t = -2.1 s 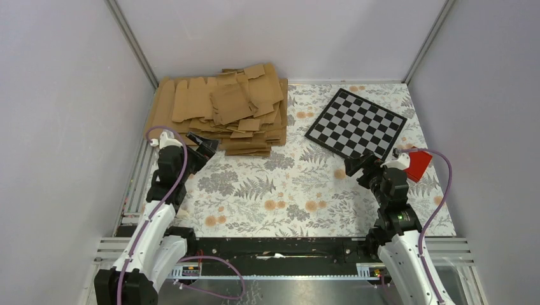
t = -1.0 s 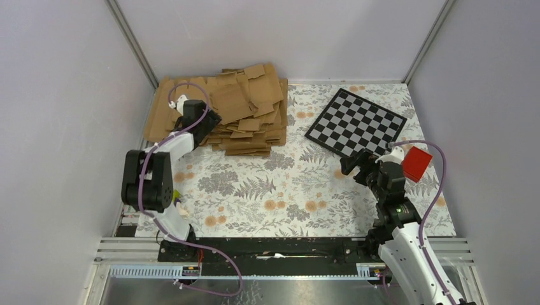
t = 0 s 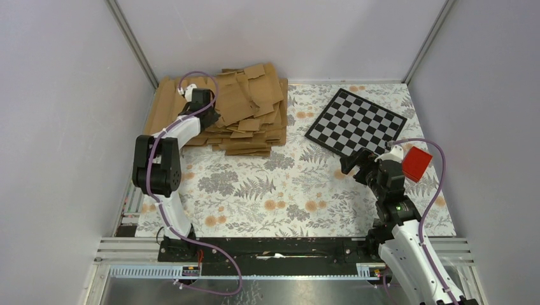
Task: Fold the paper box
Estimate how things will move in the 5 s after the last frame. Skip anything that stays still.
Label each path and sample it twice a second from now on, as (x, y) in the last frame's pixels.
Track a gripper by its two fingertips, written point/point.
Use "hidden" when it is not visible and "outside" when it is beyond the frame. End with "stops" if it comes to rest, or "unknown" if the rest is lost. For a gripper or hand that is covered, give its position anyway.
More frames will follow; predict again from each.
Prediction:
brown cardboard box blank: (234, 102) (252, 107) (280, 157) (296, 181) (298, 172) (298, 159) (300, 151) (301, 151) (299, 151) stops
robot's left gripper: (213, 118)/(214, 118) (225, 114)/(225, 114) (251, 156)/(252, 156) (270, 166)/(270, 166) (269, 160)/(269, 160) (263, 151)/(263, 151) stops
robot's right gripper: (341, 158)/(360, 166) (335, 158)/(352, 165) (317, 162)/(330, 169) (320, 159)/(334, 166) (322, 163)/(336, 173) (307, 171)/(318, 181) (302, 168)/(309, 176) (311, 167)/(316, 170) (314, 171)/(320, 175) (311, 171)/(325, 178) (309, 170)/(323, 177)

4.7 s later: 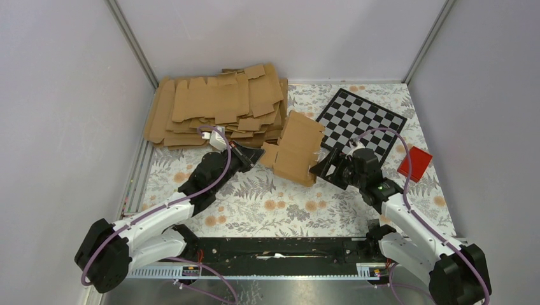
brown cardboard box blank: (296, 149) (295, 150) (294, 151) (291, 155) (289, 160) (289, 170) (287, 179) (288, 182) (288, 184) (290, 194) (291, 200)
robot's left gripper: (263, 150)/(263, 150) (263, 150)/(263, 150) (262, 150)/(262, 150) (261, 151)/(261, 150) (252, 155)/(268, 152) (251, 154)/(270, 153) (264, 149)/(280, 155) (278, 144)/(288, 149) (282, 153)/(287, 154) (282, 160)/(286, 162) (272, 160)/(274, 161)
robot's right gripper: (310, 170)/(324, 177) (311, 173)/(324, 180) (317, 175)/(322, 177) (314, 173)/(316, 174) (317, 175)/(317, 175) (314, 177)/(314, 177) (312, 182)/(312, 182) (313, 183)/(313, 183) (317, 182)/(317, 182) (317, 183)/(317, 182) (307, 180)/(325, 179)

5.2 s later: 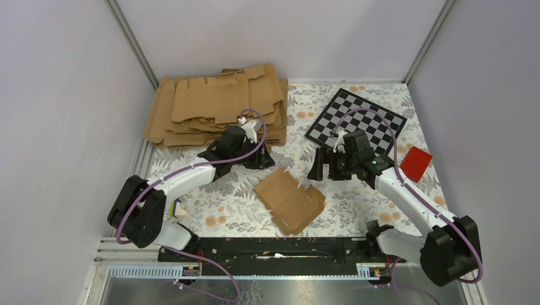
robot's left gripper: (266, 162)/(274, 163) (264, 174)/(278, 174) (272, 177)/(277, 177) (274, 178)/(274, 178) (267, 167)/(267, 167) (262, 169)/(262, 169) (264, 169)/(265, 169) (267, 174)/(268, 174) (269, 178)/(271, 177) (273, 181)/(276, 180) (276, 184)/(278, 184)
robot's right gripper: (308, 177)/(327, 176) (315, 190)/(333, 198) (318, 190)/(334, 202) (318, 186)/(334, 198) (313, 185)/(328, 195) (312, 187)/(325, 196) (312, 191)/(319, 196) (315, 193)/(318, 195) stops

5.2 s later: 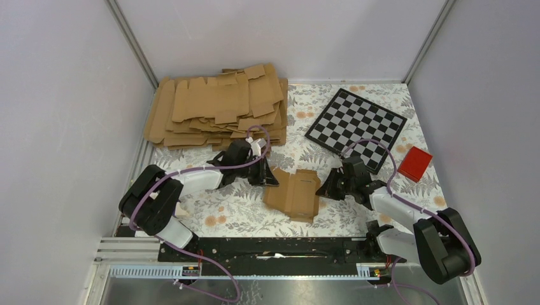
robot's left gripper: (277, 184)/(279, 184) (279, 181)/(281, 180) (282, 179)/(284, 179) (284, 181)/(286, 181) (282, 182)/(284, 182) (278, 183)/(280, 183) (271, 173)/(273, 173) (269, 175)/(270, 175) (269, 175)/(269, 175) (269, 179)/(273, 178) (275, 183)/(276, 183)
robot's right gripper: (317, 193)/(317, 193) (314, 192)/(317, 193) (312, 190)/(315, 191) (307, 191)/(314, 193) (301, 194)/(315, 196) (301, 198)/(319, 199) (300, 197)/(319, 199) stops

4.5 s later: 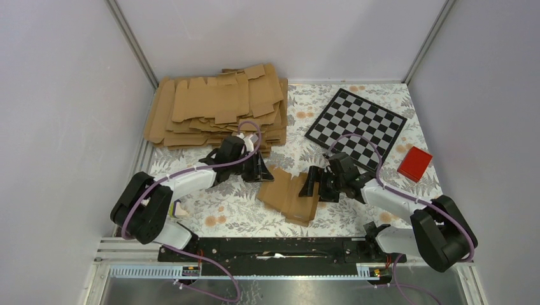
brown cardboard box blank: (289, 195) (287, 188) (285, 181) (278, 177) (278, 182) (278, 181) (280, 180) (281, 180) (283, 181) (282, 188) (281, 188)
robot's left gripper: (269, 180)/(273, 179) (275, 183)/(276, 183) (271, 172)/(271, 172) (262, 168)/(262, 168) (263, 172)/(263, 172) (263, 172)/(263, 172) (265, 171)/(265, 171) (269, 166)/(270, 166) (269, 171)/(269, 171) (267, 179)/(267, 179) (266, 178)/(266, 178)
robot's right gripper: (299, 195)/(317, 199) (297, 194)/(313, 198) (299, 191)/(316, 194) (308, 188)/(326, 189) (302, 194)/(319, 197) (296, 190)/(313, 194) (302, 185)/(320, 188) (306, 178)/(323, 177) (308, 182)/(325, 181) (305, 192)/(320, 193) (305, 200)/(317, 201)

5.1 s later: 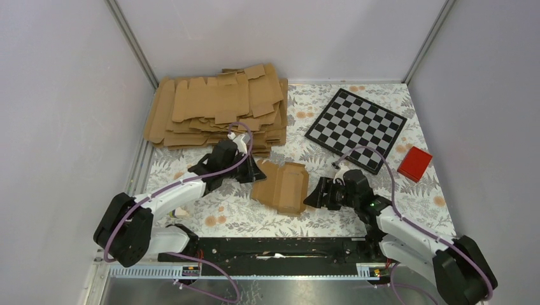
robot's left gripper: (265, 177)/(266, 177) (262, 176)/(262, 176) (264, 177)/(264, 177) (265, 178)/(265, 178) (267, 179)/(267, 179) (272, 178)/(272, 178) (276, 177)/(277, 177) (279, 178)/(279, 178) stops
robot's right gripper: (304, 201)/(316, 202) (298, 197)/(310, 197) (295, 190)/(308, 190) (298, 192)/(314, 191) (297, 200)/(311, 199) (293, 201)/(306, 200) (292, 208)/(306, 204) (291, 213)/(305, 206) (288, 216)/(303, 207) (285, 215)/(302, 204) (288, 211)/(300, 204)

